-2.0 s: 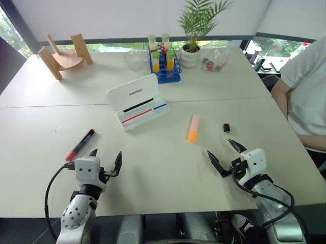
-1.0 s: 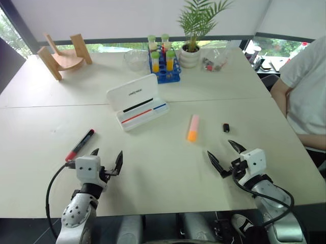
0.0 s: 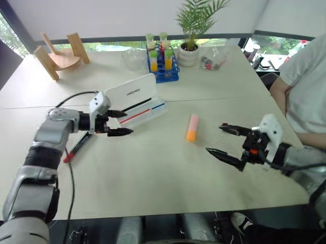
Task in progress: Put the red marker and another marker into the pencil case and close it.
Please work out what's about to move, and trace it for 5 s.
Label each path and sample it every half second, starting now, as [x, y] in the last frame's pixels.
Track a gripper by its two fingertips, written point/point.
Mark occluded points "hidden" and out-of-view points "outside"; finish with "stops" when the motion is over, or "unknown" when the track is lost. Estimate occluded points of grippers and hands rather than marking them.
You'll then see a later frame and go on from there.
white plastic pencil case: [137, 101] [139, 100] [145, 107] [151, 126] [152, 131] stops
red and black marker: [78, 146] [81, 144] [81, 144] [81, 144] [81, 144] [81, 144] [81, 144] [81, 144] [138, 115] [156, 135] [155, 137]
left gripper: [127, 114]/[133, 131] [138, 121]/[142, 137] [138, 129]/[141, 135] [137, 147]/[139, 151] [122, 148]/[128, 153] [98, 142]/[109, 148] [73, 135]/[91, 143] [83, 138]/[90, 141] [144, 111]/[146, 117] [160, 131]/[161, 138] [149, 123]/[153, 136]
right gripper: [219, 127]/[206, 148] [216, 114]/[208, 140] [217, 110]/[209, 136] [216, 107]/[208, 133] [213, 106]/[206, 132] [209, 106]/[202, 132] [204, 106]/[198, 132] [208, 105]/[202, 130] [211, 103]/[203, 128] [216, 106]/[206, 131] [207, 107]/[199, 130]

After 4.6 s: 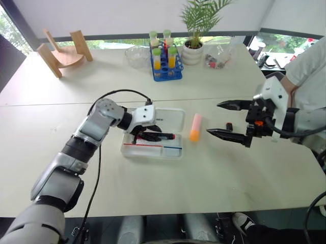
pink and orange highlighter: [196, 128] [194, 128] [193, 127] [195, 127] [208, 129] [176, 140] [145, 146] [141, 149] stops
small black eraser: [229, 128] hidden hidden hidden hidden hidden hidden [226, 125] [229, 126] [217, 125] [205, 124]
left gripper: [162, 132]/[161, 140] [146, 121]/[151, 135] [130, 110]/[140, 130] [114, 99]/[129, 122] [106, 94]/[122, 115] [106, 101]/[118, 123] [102, 108]/[116, 130] [106, 118]/[117, 140] [110, 121]/[117, 146] [111, 119]/[118, 144] [113, 116]/[119, 143]
right gripper: [216, 105]/[206, 130] [205, 107]/[197, 129] [193, 110]/[188, 129] [189, 113]/[188, 128] [206, 118]/[204, 131] [176, 134]/[174, 146] [145, 140]/[144, 152] [154, 132]/[151, 148] [228, 107]/[213, 121] [215, 113]/[206, 123] [202, 120]/[198, 125]

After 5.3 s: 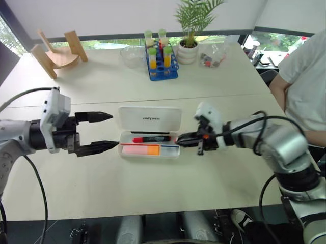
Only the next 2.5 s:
white plastic pencil case: [149, 132] [149, 132] [150, 132] [149, 132] [149, 140] [149, 143]
small black eraser: [181, 140] [172, 151] [171, 153] [171, 153] [171, 152] hidden
left gripper: [113, 117]/[120, 143] [115, 123]/[122, 148] [92, 97]/[104, 113] [117, 96]/[119, 101] [131, 123]/[131, 126] [141, 140]/[141, 142]
right gripper: [177, 137]/[175, 142] [167, 141]/[167, 154] [184, 115]/[180, 136] [198, 108]/[189, 131] [205, 111]/[195, 133] [206, 118]/[196, 140]

